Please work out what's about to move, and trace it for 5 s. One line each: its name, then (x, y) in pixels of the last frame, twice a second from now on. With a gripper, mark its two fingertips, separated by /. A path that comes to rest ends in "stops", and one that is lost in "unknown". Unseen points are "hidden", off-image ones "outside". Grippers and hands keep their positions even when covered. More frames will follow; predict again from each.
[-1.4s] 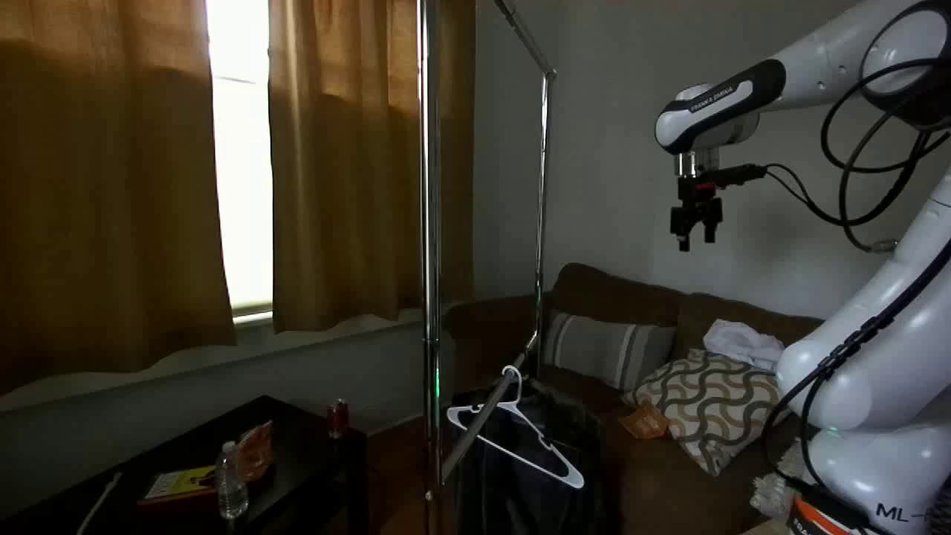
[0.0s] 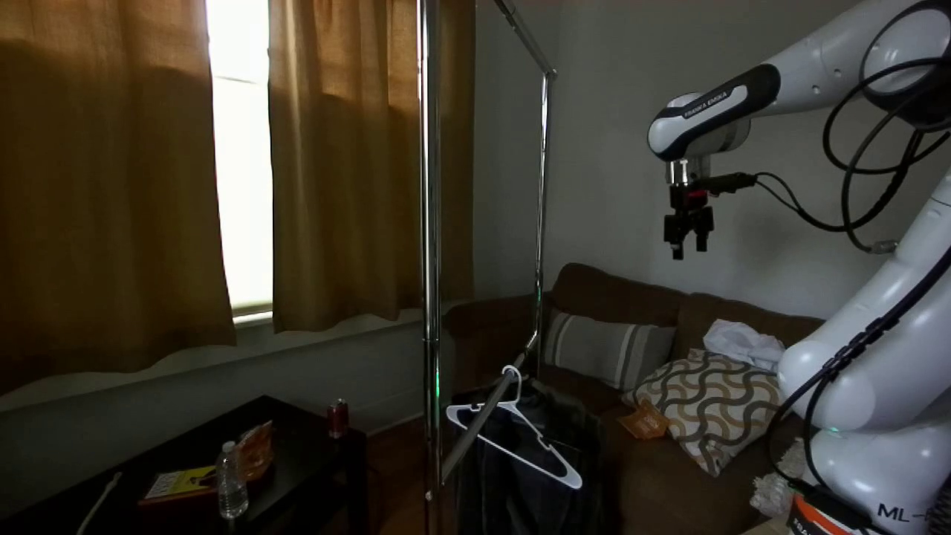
gripper: (703, 251)/(681, 260) (693, 283)/(676, 289) (684, 321)/(672, 322) (665, 342)/(656, 343) (656, 345)/(648, 346) (611, 368)/(603, 369) (584, 388)/(574, 392) (578, 388)/(567, 391) (549, 407)/(539, 411) (526, 408)/(516, 415) (512, 415)/(509, 417)

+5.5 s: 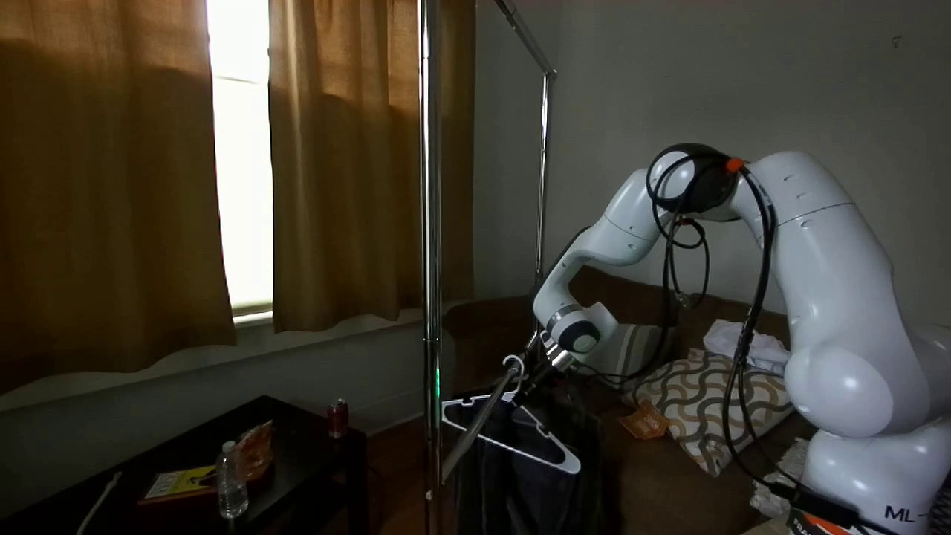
white plastic hanger: (511, 421) (520, 416) (556, 410) (579, 385) (589, 340) (590, 315) (584, 292) (562, 251) (558, 240) (551, 193) (539, 157)
gripper: (509, 411)/(508, 411) (519, 408)/(519, 408) (554, 403)/(553, 404) (577, 380)/(577, 381) (583, 333)/(584, 334) (581, 303)/(582, 304) (577, 283)/(577, 284) (556, 241)/(556, 242) (554, 237)/(554, 238) (552, 179)/(552, 180) (544, 149)/(543, 150)

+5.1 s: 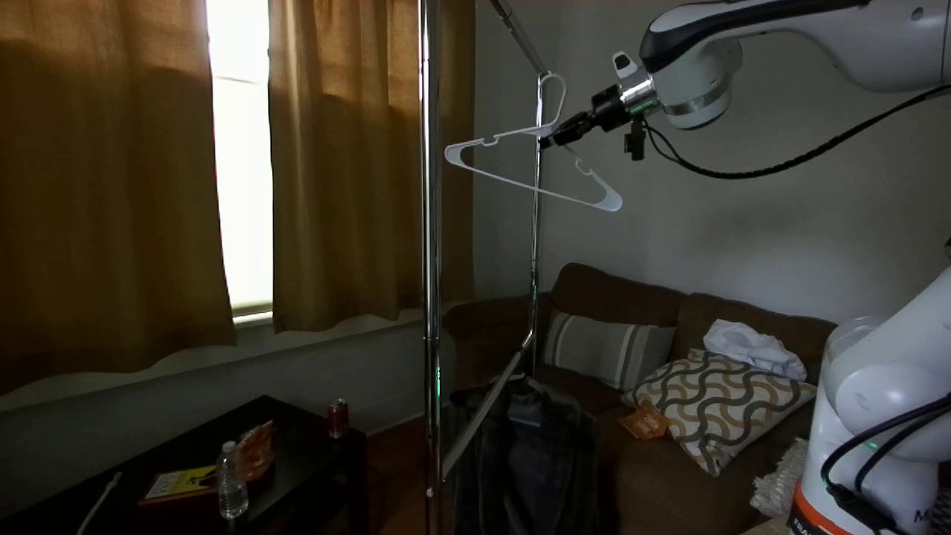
white plastic hanger: (536, 155) (519, 131) (510, 114) (508, 100) (506, 92) (504, 92) (503, 95) (499, 94) (498, 93) (497, 82) (495, 67)
gripper: (541, 146)/(541, 147) (523, 121)/(522, 122) (512, 101)/(512, 102) (517, 91)/(517, 92) (517, 81)/(517, 82) (516, 83)/(515, 84) (516, 86)/(515, 87) (508, 84)/(508, 85) (508, 86)/(508, 87) (510, 56)/(510, 56) (507, 54)/(506, 54)

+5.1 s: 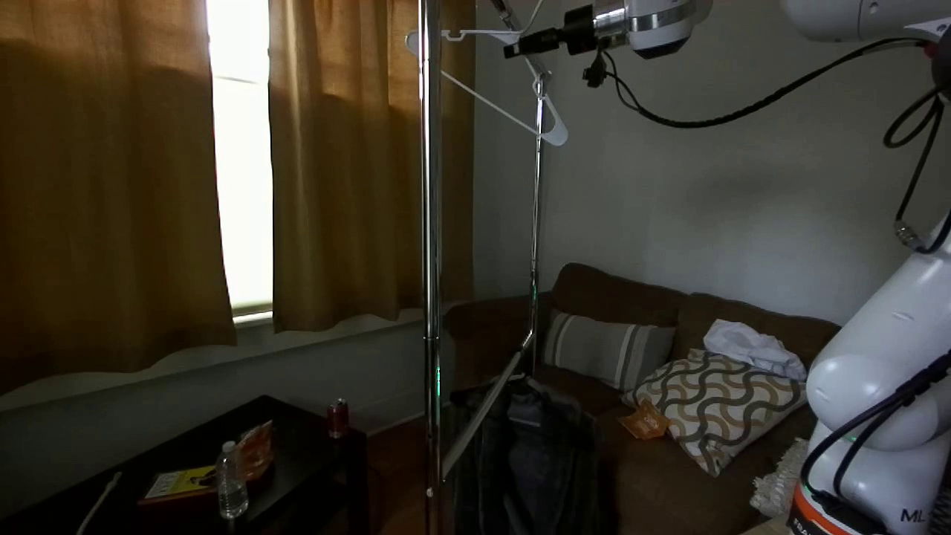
white plastic hanger: (495, 65) (485, 68) (472, 83) (460, 91) (459, 93) (460, 93) (461, 94) (465, 92) (479, 91) (488, 92) (491, 92)
chrome clothes rack: (481, 265) (481, 265) (477, 264) (468, 263) stops
gripper: (505, 55)/(504, 55) (492, 56)/(491, 56) (479, 74)/(478, 73) (466, 81)/(466, 81) (461, 83)/(460, 82) (463, 81)/(462, 81) (472, 89)/(465, 86) (487, 99)/(472, 93) (509, 101)/(498, 91) (549, 110)/(541, 97) (571, 120)/(564, 107)

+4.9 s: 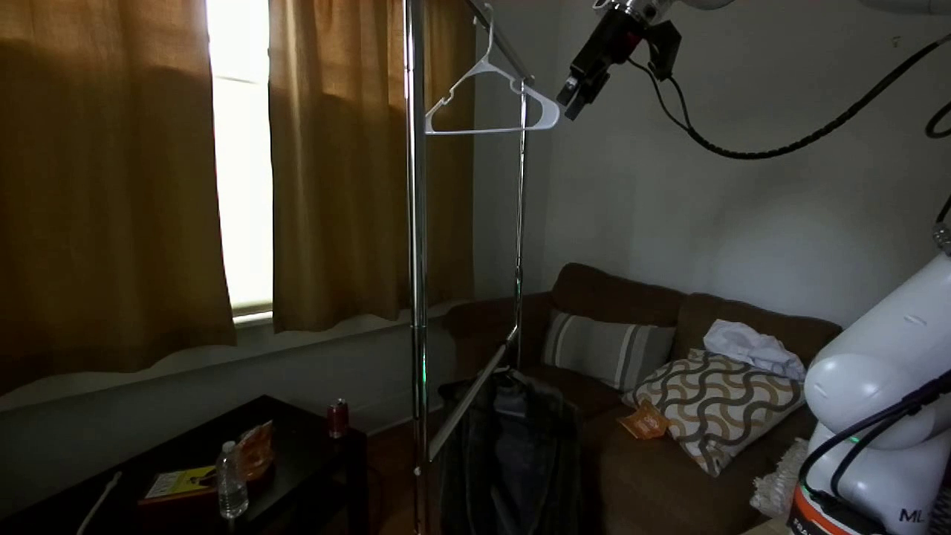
gripper: (569, 119)/(562, 106) (587, 124)/(581, 113) (592, 131)/(586, 120) (623, 173)/(618, 161) (616, 227)/(610, 227) (614, 248)/(606, 251) (612, 271)/(603, 272) (599, 327)/(589, 327) (577, 363)/(567, 367) (573, 366)/(564, 370) (551, 372)/(545, 381)

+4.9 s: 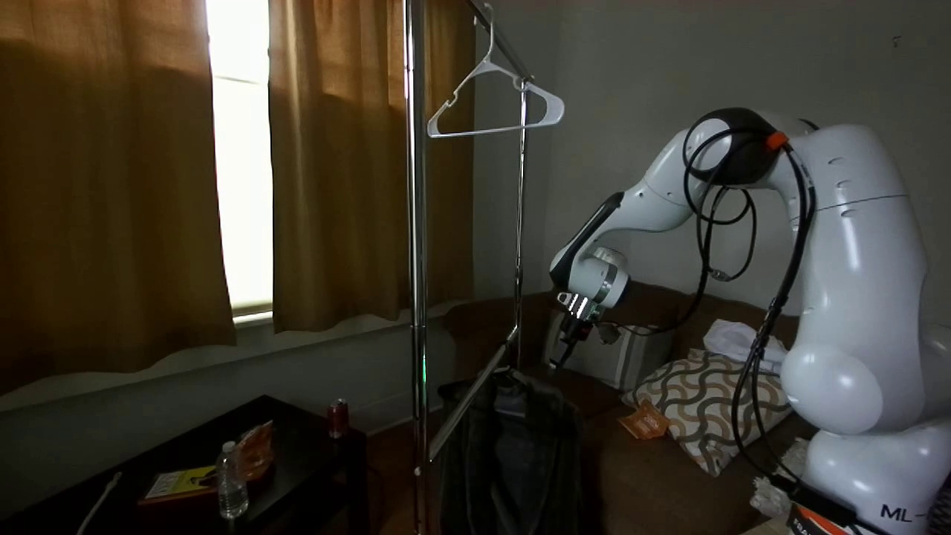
black plastic hanger: (505, 403) (505, 403) (505, 403) (505, 402) (501, 402) (498, 402) (503, 393) (519, 393) (556, 384) (588, 359) (608, 324)
gripper: (556, 371)/(549, 378) (533, 375)/(529, 385) (523, 380)/(519, 391) (511, 386)/(508, 395) (503, 392)/(503, 394) (502, 390)/(502, 391) (508, 380)/(508, 381) (528, 387)/(528, 388) (565, 381)/(565, 381) (593, 350)/(593, 350) (608, 317)/(608, 318)

